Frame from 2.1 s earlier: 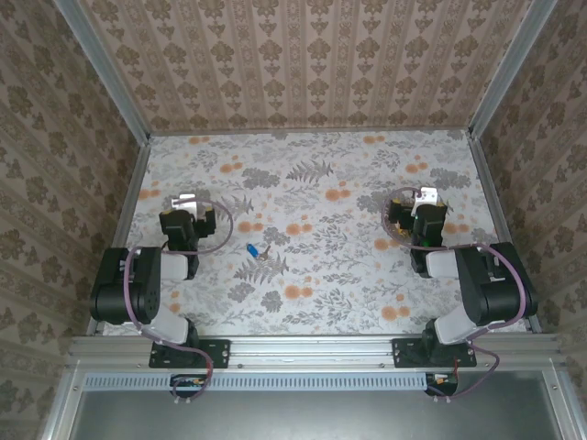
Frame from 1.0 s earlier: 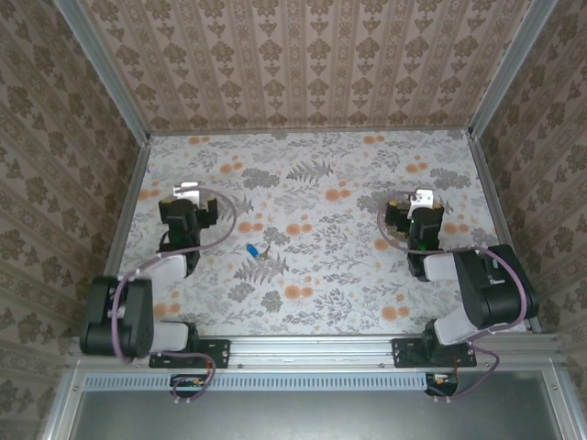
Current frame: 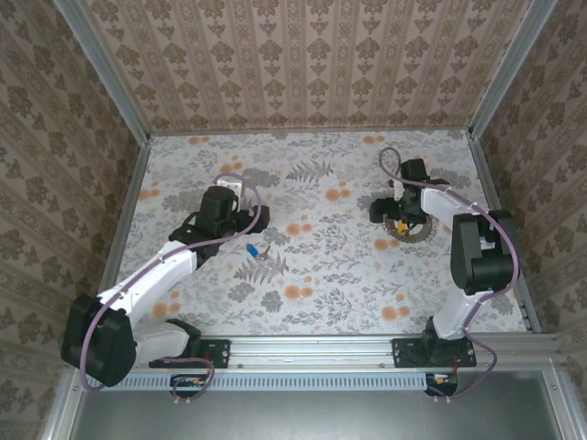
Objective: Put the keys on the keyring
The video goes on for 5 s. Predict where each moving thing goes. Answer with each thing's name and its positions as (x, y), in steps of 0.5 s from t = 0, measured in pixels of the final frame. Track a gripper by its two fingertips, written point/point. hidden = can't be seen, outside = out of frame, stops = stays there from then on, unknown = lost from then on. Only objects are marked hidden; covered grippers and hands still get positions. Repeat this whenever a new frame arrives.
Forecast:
large metal keyring with yellow-tagged key: (409, 223) (407, 224) (400, 225) (368, 229) (361, 231) (356, 232) (356, 232) (356, 232) (353, 233) (331, 240) (316, 245)
robot's left gripper: (230, 208)/(262, 210) (218, 214)/(249, 212) (214, 213)/(245, 210) (214, 216)/(245, 213) (214, 230)/(242, 226) (233, 243)/(248, 241) (248, 248)/(262, 246) (262, 249)/(275, 246) (256, 251)/(270, 247) (234, 243)/(250, 240) (249, 237)/(269, 238)
robot's right gripper: (376, 217)/(405, 218) (367, 219)/(395, 220) (351, 224)/(378, 223) (313, 233)/(338, 232) (303, 225)/(328, 223) (324, 240)/(351, 234) (328, 238)/(355, 230) (329, 227)/(356, 223) (314, 234)/(340, 229) (284, 249)/(308, 242) (312, 227)/(337, 224)

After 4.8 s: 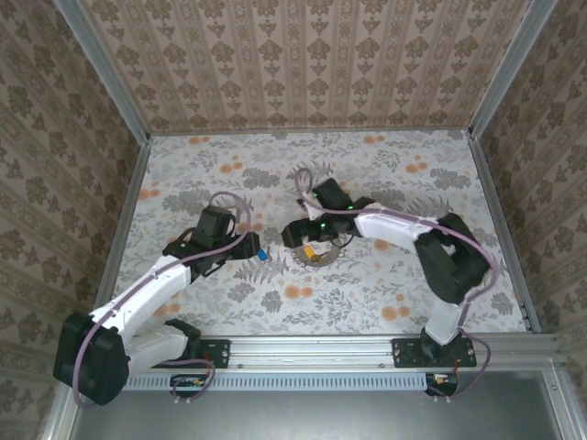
robot's left gripper: (236, 243)/(255, 242) (292, 232)/(306, 238) (333, 258)/(338, 265) (342, 258)/(343, 261) (344, 259)/(344, 259) (325, 236)/(325, 236) (292, 231)/(298, 235) (278, 231)/(285, 234) (279, 228)/(285, 232) stops
robot's right gripper: (286, 240)/(310, 235) (346, 243)/(373, 244) (369, 232)/(393, 240) (371, 228)/(395, 237) (377, 226)/(400, 235) (366, 234)/(390, 241) (339, 251)/(359, 247) (335, 237)/(349, 232) (334, 238)/(349, 232) (330, 246)/(344, 241) (325, 257)/(339, 252)

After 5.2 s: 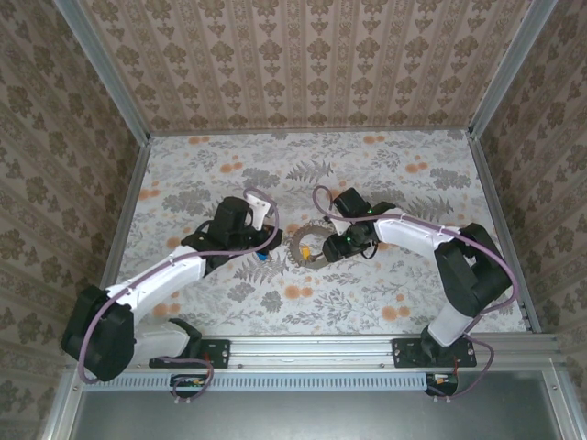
large metal keyring with yellow-tagged key: (314, 247) (314, 247) (314, 247) (313, 246) (312, 246) (311, 243) (311, 239) (308, 248) (305, 256) stops
robot's left gripper: (276, 231)/(281, 233) (275, 236)/(281, 238) (275, 235)/(281, 237) (275, 235)/(280, 237) (275, 234)/(280, 236) (281, 232)/(285, 234) (283, 238)/(287, 244) (288, 237)/(292, 246) (292, 232)/(295, 241) (295, 236)/(295, 236) (295, 239)/(295, 239)
robot's right gripper: (328, 256)/(342, 250) (332, 249)/(342, 243) (332, 251)/(341, 245) (333, 249)/(338, 246) (335, 246)/(336, 245) (314, 231)/(314, 231) (297, 224)/(297, 224) (294, 232)/(294, 231) (293, 234)/(293, 233) stops

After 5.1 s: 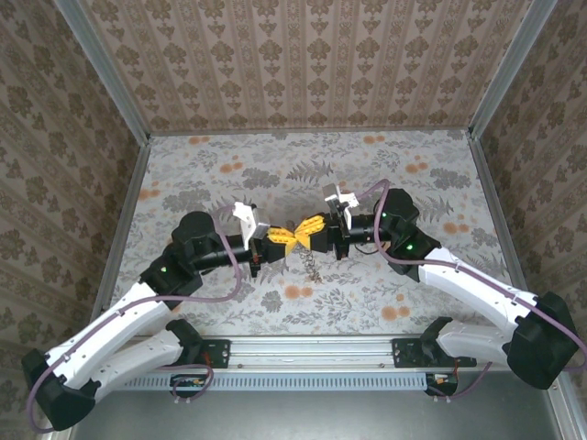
large metal keyring with yellow-tagged key: (304, 251) (303, 266) (299, 273) (302, 267) (305, 261) (303, 263) (301, 270) (300, 279) (300, 281) (301, 277) (302, 283)
robot's left gripper: (295, 239)/(295, 239) (298, 243)/(298, 243) (300, 247)/(300, 247) (301, 244)/(301, 246) (301, 242)/(301, 242) (295, 245)/(295, 245) (296, 258)/(296, 258) (294, 263)/(294, 263) stops
robot's right gripper: (295, 237)/(295, 234) (299, 241)/(299, 240) (302, 245)/(302, 245) (302, 243)/(302, 243) (301, 240)/(301, 239) (313, 256)/(316, 239) (315, 258)/(318, 245) (314, 267)/(315, 254) (307, 270)/(307, 257) (301, 264)/(301, 263) (301, 266)/(301, 266)

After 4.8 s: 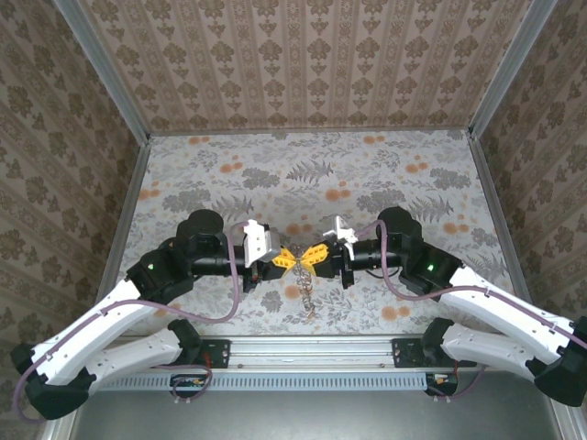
large metal keyring with yellow-tagged key: (303, 280) (302, 290) (298, 279) (291, 283) (282, 278) (266, 268) (246, 255) (228, 246) (213, 244) (200, 245) (205, 243)
robot's left gripper: (294, 262)/(295, 263) (299, 260)/(300, 266) (300, 265)/(300, 265) (282, 280)/(282, 280) (278, 279)/(278, 279) (275, 248)/(276, 249) (244, 232)/(244, 232) (209, 229)/(209, 229) (196, 230)/(196, 230) stops
robot's right gripper: (302, 262)/(302, 261) (302, 268)/(302, 267) (303, 268)/(303, 267) (315, 277)/(319, 245) (305, 239)/(314, 216) (278, 219)/(290, 209) (267, 247)/(278, 238) (262, 263)/(273, 252) (257, 261)/(267, 252) stops

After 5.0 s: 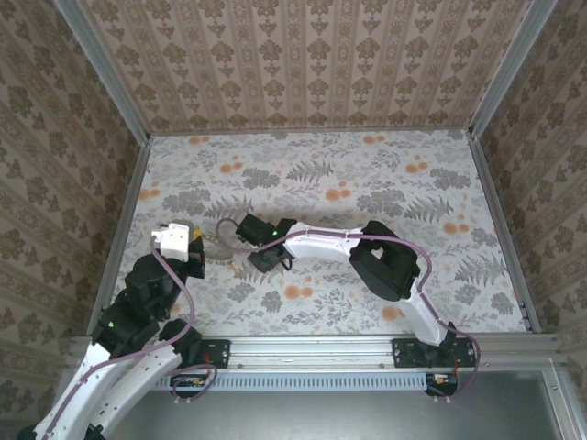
large metal keyring with yellow-tagged key: (205, 243) (205, 244) (204, 244) (207, 244) (230, 245) (276, 262) (286, 272) (291, 273) (296, 282) (292, 278) (288, 271)
key with blue tag: hidden hidden hidden hidden hidden (299, 248) (302, 259) (298, 261) (299, 263) (297, 270) (300, 267)
robot's left gripper: (196, 231)/(196, 231) (196, 231)/(196, 231) (196, 231)/(196, 231) (199, 232)/(199, 232) (216, 232)/(216, 232) (268, 244)/(268, 244) (287, 256)/(287, 256) (288, 261)/(288, 261) (291, 263)/(291, 263) stops
robot's right gripper: (261, 262)/(269, 254) (259, 265)/(269, 254) (264, 261)/(268, 257) (275, 261)/(276, 261) (280, 261)/(281, 261) (299, 253)/(299, 252) (303, 267)/(303, 266) (297, 266)/(297, 265) (301, 269)/(301, 268) (299, 264)/(299, 263) (302, 263)/(302, 262)

